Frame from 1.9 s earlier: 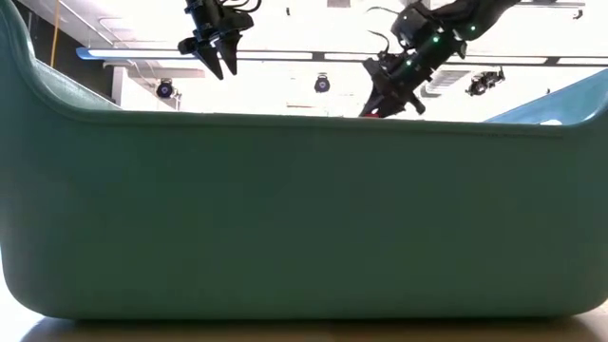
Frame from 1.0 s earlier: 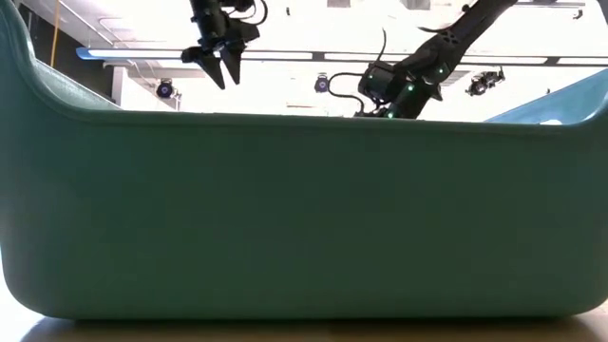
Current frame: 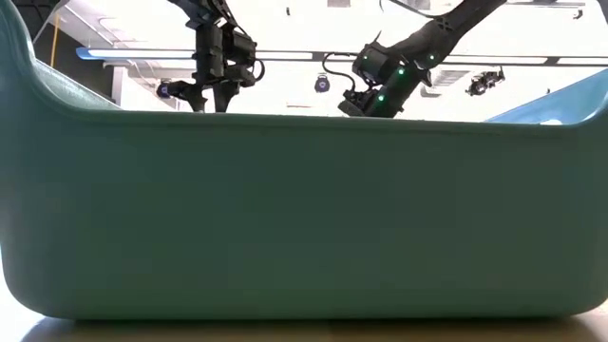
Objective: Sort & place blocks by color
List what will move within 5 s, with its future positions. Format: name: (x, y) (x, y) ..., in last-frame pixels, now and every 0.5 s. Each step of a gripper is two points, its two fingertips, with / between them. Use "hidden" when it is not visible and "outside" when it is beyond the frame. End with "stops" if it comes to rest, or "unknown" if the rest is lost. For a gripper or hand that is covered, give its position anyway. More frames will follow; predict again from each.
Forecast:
robot's left gripper: (202, 124)/(218, 121) (203, 124)/(220, 122) (199, 123)/(219, 124) (196, 127)/(216, 130) (183, 165)/(202, 167) (171, 188)/(190, 190) (158, 195)/(178, 198) (149, 196)/(170, 201) (151, 208)/(173, 211) (154, 206)/(177, 211) (182, 174)/(201, 177)

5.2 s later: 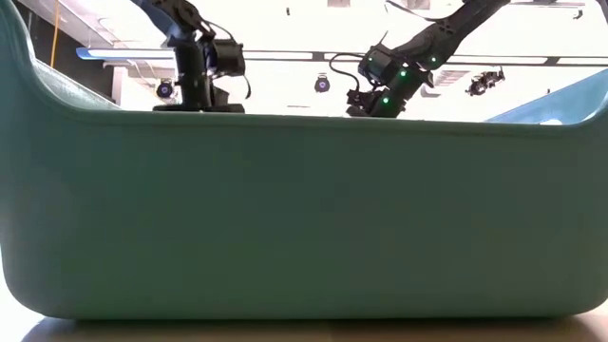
robot's left gripper: (195, 152)/(211, 153) (202, 118)/(212, 120) (195, 151)/(201, 154) (179, 177)/(181, 181) (190, 171)/(188, 177) (176, 193)/(174, 197) (176, 199)/(175, 203) (180, 205)/(180, 208) (179, 208)/(178, 212) (180, 207)/(180, 209) (192, 180)/(193, 181)

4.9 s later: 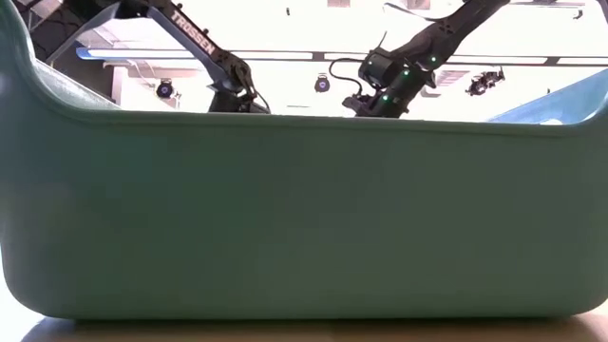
long red block: hidden hidden hidden (272, 99) (291, 112) hidden hidden hidden hidden hidden hidden
robot's left gripper: (190, 187)/(191, 188) (209, 148)/(211, 148) (244, 120)/(247, 117) (275, 100)/(279, 94) (292, 114)/(299, 107) (288, 145)/(298, 137) (287, 147)/(296, 137) (273, 112)/(274, 101) (256, 73)/(253, 62) (256, 73)/(253, 61) (257, 77)/(256, 67)
robot's right gripper: (346, 154)/(357, 161) (357, 136)/(369, 143) (379, 129)/(390, 136) (406, 135)/(412, 139) (422, 139)/(425, 141) (424, 140)/(431, 141) (436, 140)/(449, 142) (484, 160)/(498, 156) (515, 179)/(535, 169) (529, 189)/(552, 178) (511, 160)/(535, 155)

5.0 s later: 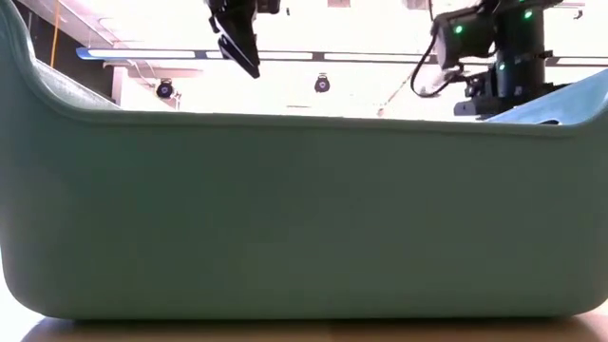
robot's right gripper: (511, 160)/(535, 155) (508, 148)/(534, 146) (510, 162)/(545, 160) (521, 196)/(560, 196) (532, 221)/(570, 222) (520, 210)/(537, 212) (429, 116)/(441, 125) (361, 24)/(368, 43) (378, 39)/(385, 70) (394, 28)/(404, 83) (399, 18)/(413, 83)

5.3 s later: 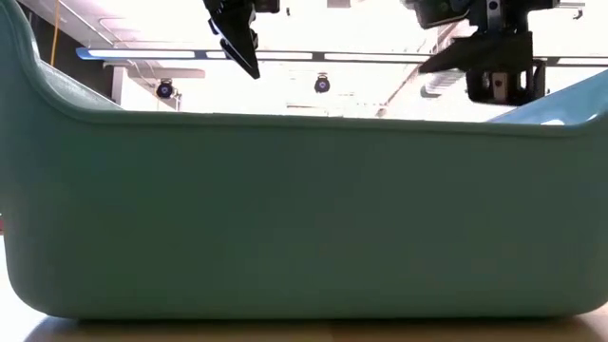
red cube: hidden hidden hidden hidden hidden hidden hidden hidden hidden (485, 122) (431, 93)
robot's left gripper: (257, 78)/(254, 69) (258, 78)/(256, 68) (265, 75)/(264, 65) (270, 73)/(270, 63) (274, 71)/(274, 61) (274, 71)/(274, 61) (274, 70)/(274, 61) (276, 69)/(276, 60) (277, 69)/(277, 59) (289, 62)/(291, 51) (287, 63)/(293, 50)
robot's right gripper: (414, 8)/(426, 70) (529, 98)/(555, 122) (603, 142)/outside outside outside outside outside outside outside (488, 129)/(502, 136) (422, 92)/(430, 100)

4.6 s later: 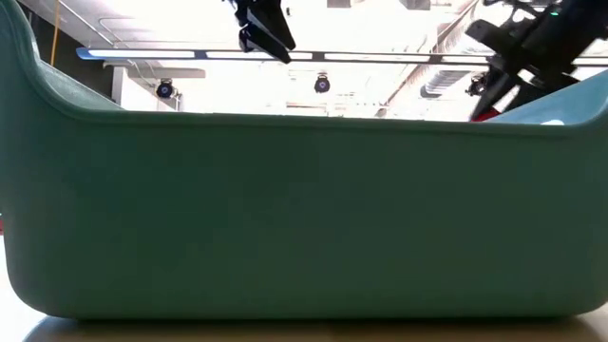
red cube: (485, 122) (419, 86) (374, 76) (355, 98) hidden hidden hidden hidden hidden hidden hidden
robot's left gripper: (288, 62)/(292, 51) (287, 63)/(293, 50) (285, 64)/(295, 49) (285, 60)/(296, 44) (266, 68)/(278, 52) (242, 76)/(255, 63) (188, 79)/(206, 70) (147, 91)/(168, 88) (80, 135)/(104, 139) (41, 177)/(73, 180) outside/(35, 212)
robot's right gripper: (476, 120)/(488, 127) (409, 84)/(415, 93) (363, 53)/(364, 63) (348, 100)/(348, 109) (340, 129)/(339, 139) (344, 133)/(343, 149) (339, 131)/(339, 146) (341, 132)/(341, 148) (343, 129)/(343, 147) stops

